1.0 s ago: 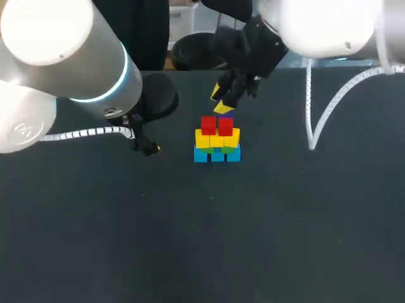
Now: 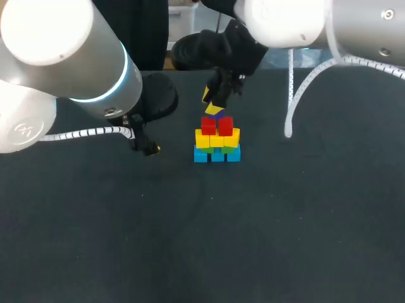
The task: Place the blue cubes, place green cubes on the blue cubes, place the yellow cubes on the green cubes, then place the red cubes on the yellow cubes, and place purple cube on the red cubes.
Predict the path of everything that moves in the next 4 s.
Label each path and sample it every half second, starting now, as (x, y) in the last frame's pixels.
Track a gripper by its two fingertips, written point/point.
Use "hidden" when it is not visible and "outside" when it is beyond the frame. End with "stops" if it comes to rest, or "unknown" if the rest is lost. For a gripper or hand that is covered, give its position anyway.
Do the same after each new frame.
robot's right gripper: (209, 112)/(207, 103) (211, 114)/(209, 105) (210, 115)/(208, 106) (212, 120)/(211, 112) (212, 121)/(210, 112) (211, 121)/(209, 112) (210, 120)/(209, 111) (212, 124)/(208, 106) (219, 112)/(216, 85)

